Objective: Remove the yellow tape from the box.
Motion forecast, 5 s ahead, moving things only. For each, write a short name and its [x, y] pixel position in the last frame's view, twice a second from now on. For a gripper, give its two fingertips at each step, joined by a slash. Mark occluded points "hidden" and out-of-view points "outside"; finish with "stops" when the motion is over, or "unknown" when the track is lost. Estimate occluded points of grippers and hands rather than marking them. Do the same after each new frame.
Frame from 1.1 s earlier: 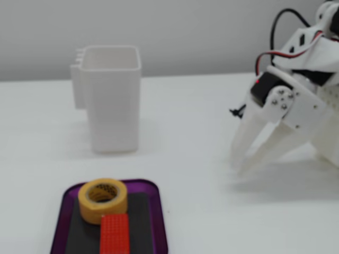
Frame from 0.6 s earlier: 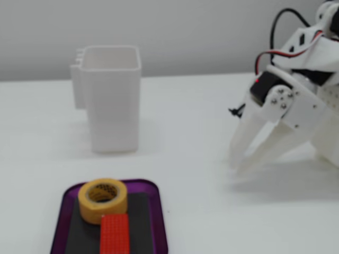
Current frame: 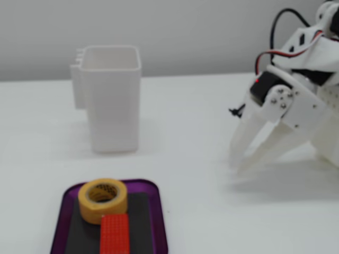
yellow tape roll: [103, 201] [103, 201] [103, 201] [103, 201] [99, 200] [88, 198] [88, 198] [91, 201] [95, 169] [99, 115] [166, 128]
gripper: [252, 146]/[252, 146] [238, 118]/[238, 118] [214, 100]/[220, 107] [151, 150]/[158, 161] [148, 177]/[154, 189] [144, 171]/[149, 182] [136, 164]/[140, 175] [135, 177]/[139, 190] [134, 177]/[134, 178] [124, 103]/[124, 103] [179, 117]/[179, 117]

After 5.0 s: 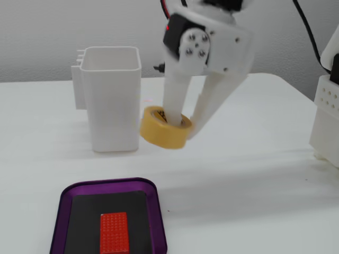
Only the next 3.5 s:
yellow tape roll: [166, 128] [198, 184] [197, 186] [195, 187] stops
gripper: [179, 117]/[179, 117] [205, 161]/[205, 162] [209, 156]/[218, 169] [217, 78]/[230, 91] [246, 135]/[260, 150] [251, 145]/[260, 156] [252, 143]/[253, 145] [252, 143]/[253, 145]

